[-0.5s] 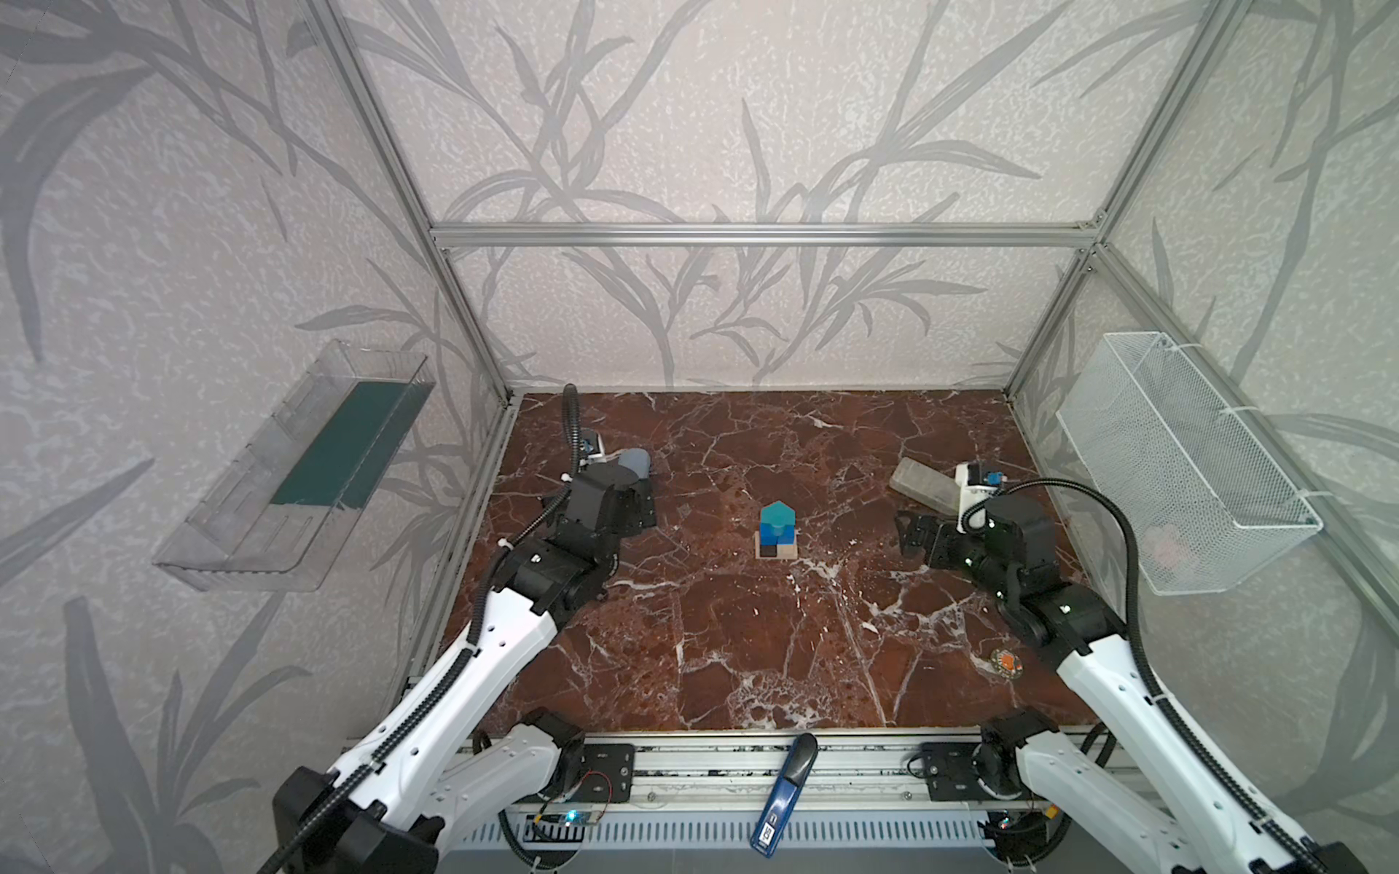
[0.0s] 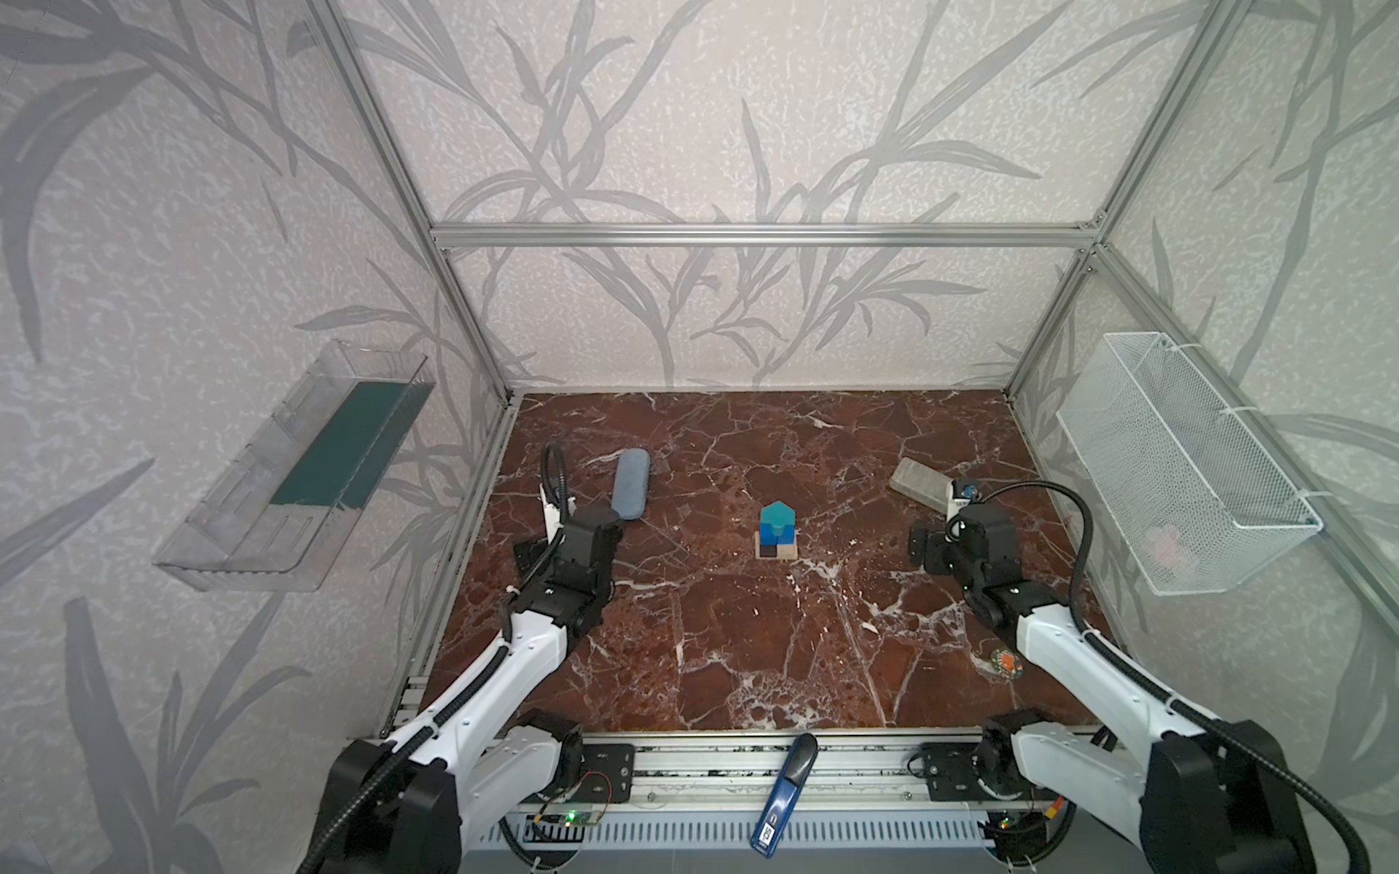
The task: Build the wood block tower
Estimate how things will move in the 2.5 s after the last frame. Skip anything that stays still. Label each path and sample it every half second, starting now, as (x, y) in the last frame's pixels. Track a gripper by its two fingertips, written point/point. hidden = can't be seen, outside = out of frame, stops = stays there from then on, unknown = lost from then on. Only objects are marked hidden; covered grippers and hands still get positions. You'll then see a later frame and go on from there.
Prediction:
robot's left gripper: (525, 535)/(583, 516) (553, 518)/(607, 509) (572, 504)/(625, 503) (556, 515)/(609, 510) (537, 511)/(590, 499) (539, 512)/(591, 500)
robot's right gripper: (914, 528)/(970, 529) (904, 519)/(957, 516) (892, 525)/(943, 517) (893, 511)/(944, 503) stops

